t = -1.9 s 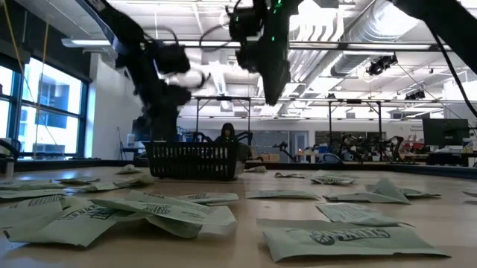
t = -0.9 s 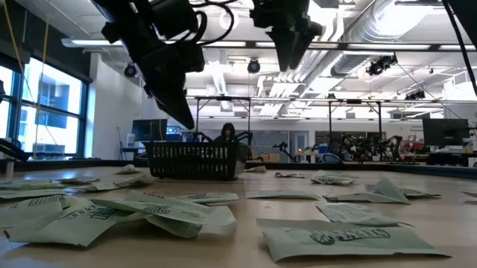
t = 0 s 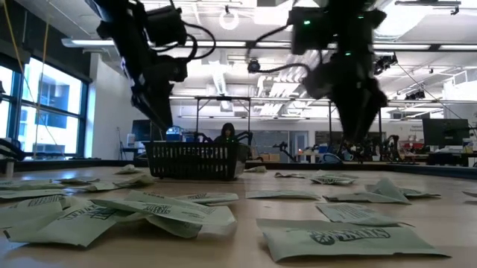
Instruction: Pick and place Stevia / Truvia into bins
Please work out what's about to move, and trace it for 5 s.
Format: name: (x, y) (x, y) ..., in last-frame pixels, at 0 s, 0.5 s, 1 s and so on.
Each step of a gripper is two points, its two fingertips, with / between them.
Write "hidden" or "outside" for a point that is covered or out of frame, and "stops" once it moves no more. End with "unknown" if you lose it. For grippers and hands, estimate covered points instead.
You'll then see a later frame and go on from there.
green stevia packet: (474, 194) (474, 194) (448, 176) (423, 158) (360, 124) (246, 116) hidden hidden hidden hidden hidden
robot's left gripper: (168, 129)/(173, 125) (159, 133)/(165, 129) (168, 130)/(174, 125) (163, 132)/(169, 127) (160, 121)/(165, 112) (131, 94)/(137, 87) (107, 119)/(115, 112) (127, 140)/(124, 142) (132, 154)/(127, 157) (138, 155)/(130, 158) (132, 168)/(126, 170)
robot's right gripper: (349, 142)/(358, 144) (456, 134)/(458, 143) outside outside (354, 131)/(355, 131) (229, 111)/(230, 112) (235, 111)/(249, 115) (296, 126)/(301, 125) (326, 118)/(323, 112) (385, 105)/(394, 99) (383, 122)/(393, 116)

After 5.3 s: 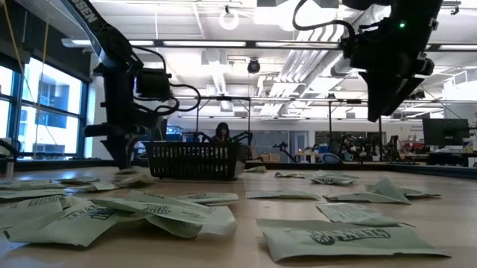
green stevia packet: (129, 170) (165, 125) (195, 138) hidden hidden hidden hidden hidden hidden hidden hidden
green stevia packet: (411, 193) (411, 193) (411, 193) (411, 193) (411, 193) (411, 193) (430, 190) (260, 101) hidden hidden hidden
robot's left gripper: (125, 171)/(124, 172) (172, 103)/(172, 103) (194, 137)/(192, 136) (148, 118)/(143, 118) (110, 137)/(108, 136) (119, 138)/(118, 137) (103, 138)/(103, 140) (112, 132)/(115, 131) (111, 148)/(118, 143) (116, 155)/(130, 149) (126, 173)/(138, 171)
robot's right gripper: (371, 121)/(384, 117) (328, 112)/(346, 115) (317, 103)/(339, 113) (320, 103)/(342, 115) (391, 144)/(388, 151) (419, 204)/(389, 200) (424, 196)/(424, 196) (256, 103)/(256, 103) (221, 115)/(230, 124) (263, 124)/(277, 128) (266, 127)/(282, 129)

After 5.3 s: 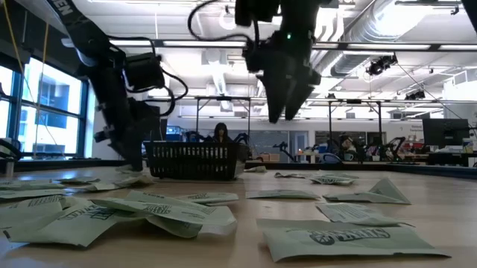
green stevia packet: (132, 170) (190, 102) hidden hidden hidden hidden hidden hidden hidden hidden hidden
green stevia packet: (256, 170) (256, 170) (256, 170) (256, 170) (256, 170) (256, 170) (256, 170) (256, 155) hidden hidden hidden
robot's left gripper: (143, 167)/(144, 167) (197, 100)/(197, 99) (186, 157)/(187, 156) (196, 93)/(199, 83) (163, 71)/(168, 65) (160, 73)/(168, 68) (156, 74)/(166, 70) (154, 75)/(164, 71) (136, 79)/(143, 77) (130, 65)/(133, 61) (133, 63)/(136, 61)
robot's right gripper: (274, 123)/(288, 122) (296, 96)/(312, 93) (294, 94)/(311, 93) (296, 131)/(317, 135) (270, 145)/(284, 147) (264, 165)/(268, 163) (259, 169)/(261, 167) (269, 169)/(270, 169) (228, 107)/(228, 107) (228, 126)/(233, 128) (260, 109)/(265, 110)

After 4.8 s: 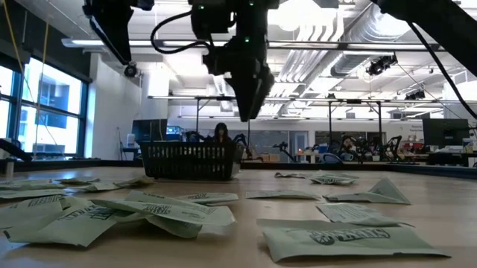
black plastic basket: (191, 160) (191, 160) (191, 160) (191, 160) (191, 160) (191, 160) (191, 160) (186, 160) (168, 159) stops
robot's left gripper: (127, 64)/(130, 61) (182, 67)/(184, 64) (225, 132)/(225, 133) (223, 161)/(221, 163) (225, 170)/(223, 172) (219, 167)/(219, 167) (201, 111)/(201, 111) (167, 150)/(166, 149) (169, 113)/(172, 114) (160, 82)/(166, 79) (159, 82)/(165, 81)
robot's right gripper: (248, 121)/(255, 119) (290, 82)/(294, 83) (353, 81)/(364, 81) (360, 95)/(370, 95) (355, 97)/(365, 97) (354, 97)/(365, 97) (324, 94)/(335, 97) (324, 124)/(332, 126) (310, 144)/(313, 145) (286, 176)/(283, 171) (279, 178)/(279, 176)

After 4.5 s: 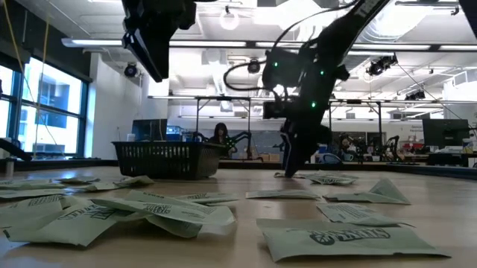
green stevia packet: (287, 175) (282, 173) (235, 117) hidden hidden hidden hidden hidden hidden hidden hidden
robot's left gripper: (160, 82)/(166, 79) (159, 82)/(165, 81) (123, 77)/(127, 77) (26, 73)/(37, 70) outside/(10, 61) outside outside outside (76, 136)/(78, 136) (175, 122)/(177, 121) (138, 113)/(148, 106)
robot's right gripper: (286, 176)/(283, 171) (279, 178)/(279, 176) (241, 132)/(241, 132) (182, 115)/(182, 116) (231, 118)/(232, 120) (289, 142)/(292, 137) (291, 107)/(302, 100) (285, 108)/(297, 101) (291, 109)/(300, 102) (299, 110)/(306, 101) (295, 111)/(302, 106)

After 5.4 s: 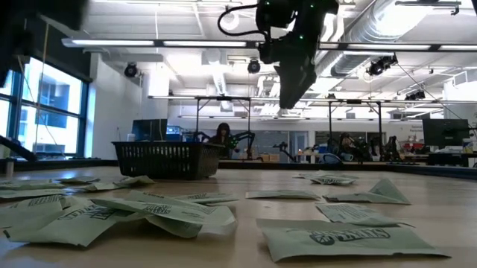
green stevia packet: hidden hidden hidden hidden hidden hidden (13, 118) (162, 109) (161, 140) (165, 140) (165, 140)
robot's left gripper: outside outside outside outside outside outside (3, 121)/(3, 121) (165, 112)/(165, 111) (149, 138)/(157, 133) (131, 74)/(141, 59) (90, 65)/(102, 50)
robot's right gripper: (283, 108)/(289, 110) (282, 108)/(290, 110) (281, 107)/(290, 110) (282, 107)/(290, 110) (282, 107)/(290, 110) (283, 108)/(290, 109) (283, 105)/(289, 104) (284, 103)/(291, 102) (293, 106)/(299, 104) (303, 144)/(310, 144) (306, 172)/(310, 168)

